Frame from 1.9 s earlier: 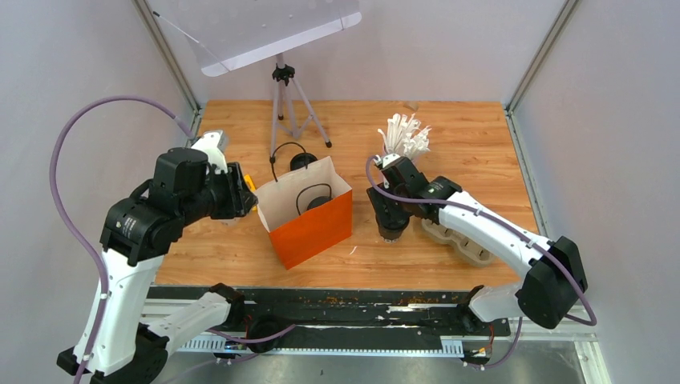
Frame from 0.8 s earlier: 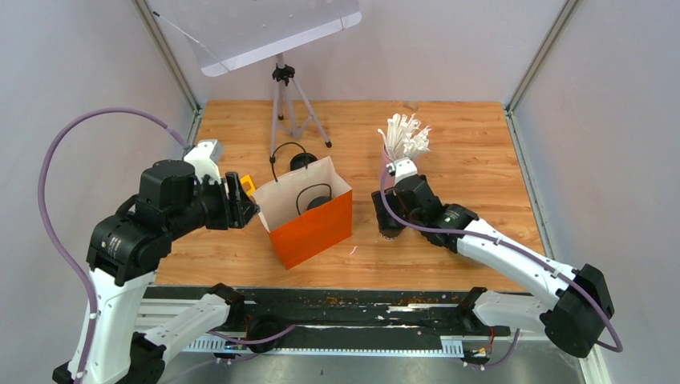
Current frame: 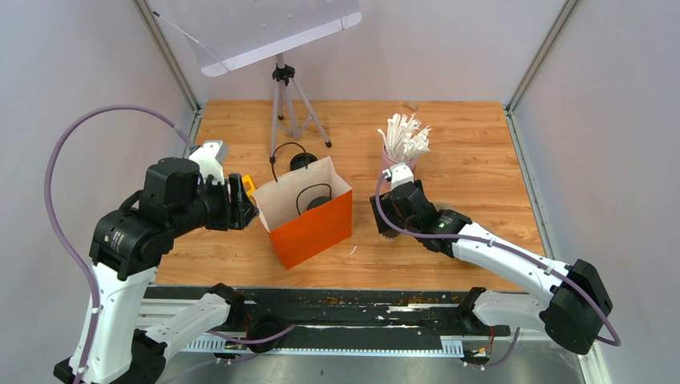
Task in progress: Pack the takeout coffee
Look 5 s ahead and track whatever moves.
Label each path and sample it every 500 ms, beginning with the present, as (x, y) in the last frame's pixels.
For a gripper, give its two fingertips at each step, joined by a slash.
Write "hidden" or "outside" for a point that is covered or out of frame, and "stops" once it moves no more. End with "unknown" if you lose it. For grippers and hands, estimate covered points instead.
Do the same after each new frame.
orange paper bag: (306, 215) (306, 215) (306, 215) (306, 215) (306, 215) (306, 215) (310, 219) (322, 232) stops
black coffee cup with white lettering: (390, 223) (390, 223) (390, 223) (390, 224) (392, 228) (391, 219) (391, 199) (397, 184) (401, 162) (386, 165) (338, 192)
cup with black lid: (319, 209) (319, 209) (319, 209) (319, 209) (319, 209) (319, 209) (326, 215) (342, 235) stops
robot's left gripper: (239, 209)/(259, 210) (239, 208)/(259, 210) (239, 209)/(259, 210) (238, 221)/(258, 217) (247, 220)/(265, 213) (260, 213)/(269, 210) (270, 213)/(270, 213) (284, 219)/(284, 219) (274, 205)/(287, 206) (261, 205)/(278, 204) (258, 205)/(275, 203)
robot's right gripper: (378, 216)/(406, 206) (379, 215)/(404, 206) (378, 216)/(404, 206) (379, 219)/(403, 209) (381, 221)/(405, 209) (382, 219)/(406, 206) (378, 191)/(403, 178) (388, 181)/(415, 168) (399, 161)/(428, 146) (382, 142)/(409, 123) (366, 164)/(394, 145)

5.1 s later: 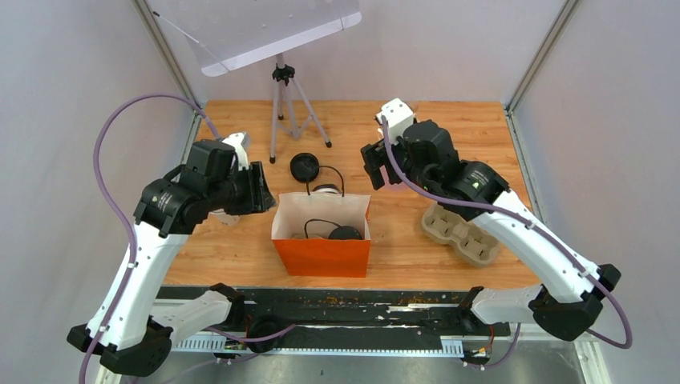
black coffee cup with white lettering: (326, 198) (279, 202) (261, 228) (252, 255) (251, 276) (251, 282) (242, 272) (229, 270) (233, 270) (242, 271) (247, 272)
robot's left gripper: (256, 203)/(274, 202) (245, 201)/(265, 200) (239, 194)/(268, 190) (233, 234)/(253, 212) (231, 274)/(243, 245) (237, 283)/(247, 253) (240, 278)/(250, 249) (224, 256)/(238, 228) (214, 279)/(228, 250) (223, 270)/(240, 243) (233, 259)/(251, 234)
robot's right gripper: (367, 166)/(395, 149) (358, 165)/(384, 153) (353, 151)/(379, 139) (363, 148)/(390, 134) (373, 152)/(401, 138) (374, 152)/(402, 139) (370, 153)/(398, 139) (368, 153)/(396, 138) (367, 151)/(395, 136) (367, 151)/(395, 135) (361, 151)/(389, 135)

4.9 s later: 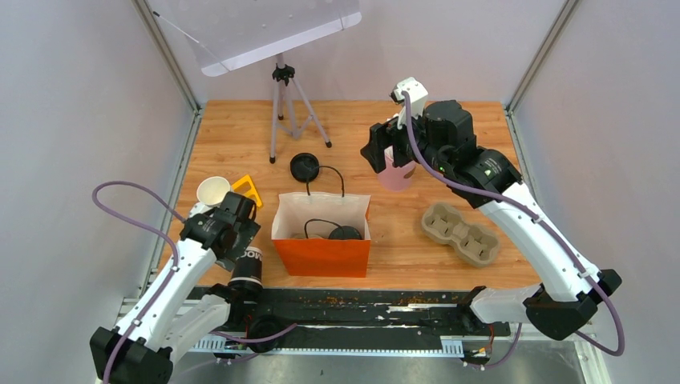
black coffee cup with white lettering: (246, 272) (249, 272) (250, 271) (256, 265) (263, 261) (260, 261) (258, 262) (259, 261) (260, 261) (259, 253) (242, 225)
robot's left gripper: (233, 259)/(250, 234) (226, 269)/(248, 245) (227, 284)/(253, 262) (239, 280)/(260, 254) (243, 261)/(262, 236) (243, 270)/(265, 247) (240, 258)/(267, 241) (243, 260)/(266, 246) (246, 259)/(266, 246) (246, 254)/(265, 241) (230, 230)/(247, 211)

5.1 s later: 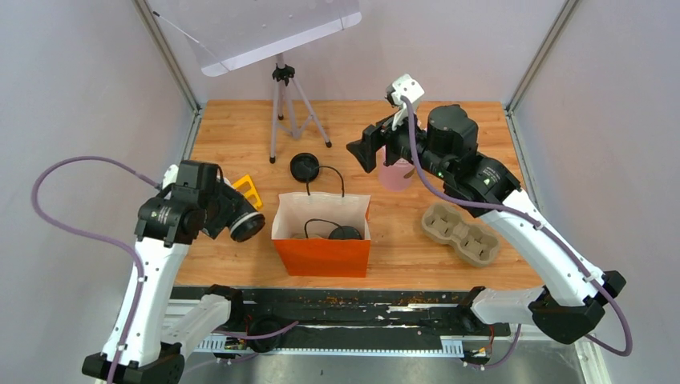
black coffee cup with white lettering: (238, 217) (237, 189) (242, 168) (248, 156) (254, 152) (257, 150) (257, 149) stops
robot's left gripper: (225, 222)/(239, 200) (222, 200)/(230, 175) (231, 181)/(230, 154) (241, 168)/(236, 141) (250, 165)/(246, 137) (252, 163)/(249, 137) stops
robot's right gripper: (348, 145)/(375, 124) (295, 167)/(313, 124) (269, 206)/(272, 162) (258, 196)/(264, 156) (262, 189)/(270, 152) (271, 183)/(280, 145) (276, 181)/(287, 143) (279, 176)/(289, 140) (279, 174)/(288, 141) (279, 173)/(289, 141) (279, 169)/(289, 138)

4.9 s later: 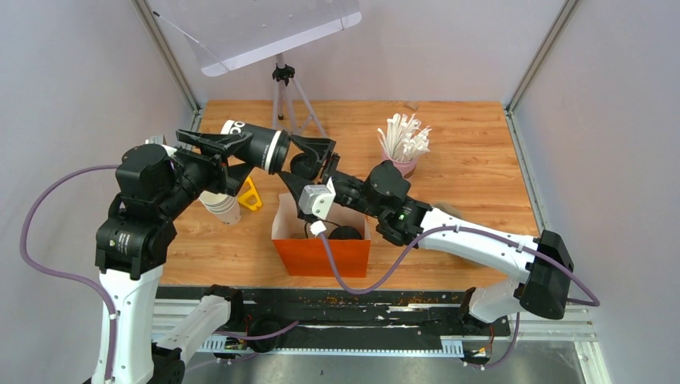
black coffee cup with white lettering: (256, 145) (256, 137) (273, 102) (339, 102) (389, 127) hidden (411, 221) (403, 227) stops
robot's left gripper: (252, 160)/(250, 133) (254, 164)/(250, 129) (254, 164)/(254, 130) (247, 171)/(258, 143) (236, 186)/(259, 166) (225, 193)/(254, 178) (218, 197)/(249, 183) (216, 203)/(248, 190) (211, 204)/(244, 192) (206, 204)/(240, 192) (216, 207)/(249, 199)
robot's right gripper: (279, 170)/(289, 138) (277, 164)/(288, 133) (284, 133)/(304, 102) (340, 130)/(366, 103) (390, 154)/(422, 136) (401, 211)/(432, 199) (402, 230)/(431, 222) (392, 235)/(419, 227) (388, 233)/(419, 223) (386, 209)/(420, 200) (385, 204)/(417, 199)

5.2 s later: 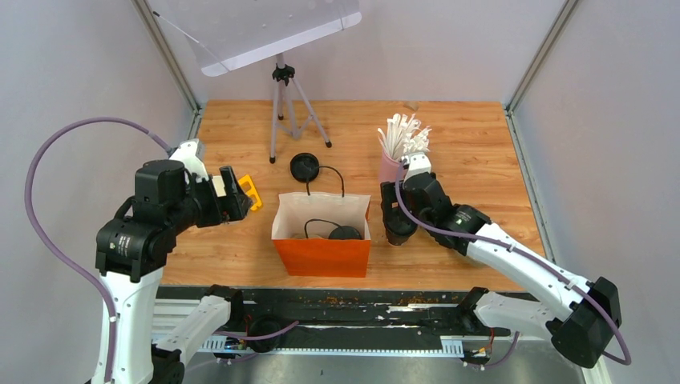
black coffee cup with white lettering: (400, 226) (398, 227) (398, 227) (398, 231) (399, 231) (400, 231) (400, 231) (400, 231) (401, 230) (401, 212) (403, 192)
robot's left gripper: (217, 206)/(250, 200) (217, 205)/(251, 200) (220, 204)/(253, 200) (219, 205)/(253, 201) (219, 206)/(252, 202) (222, 209)/(255, 204) (222, 210)/(254, 205) (222, 210)/(254, 205) (222, 211)/(254, 206) (225, 213)/(256, 208) (239, 214)/(266, 208)
robot's right gripper: (382, 205)/(412, 199) (383, 214)/(415, 206) (385, 218)/(415, 211) (384, 220)/(413, 214) (385, 221)/(416, 214) (387, 227)/(418, 219) (386, 228)/(416, 220) (386, 227)/(414, 219) (389, 227)/(416, 219) (390, 213)/(419, 204) (397, 183)/(427, 173)

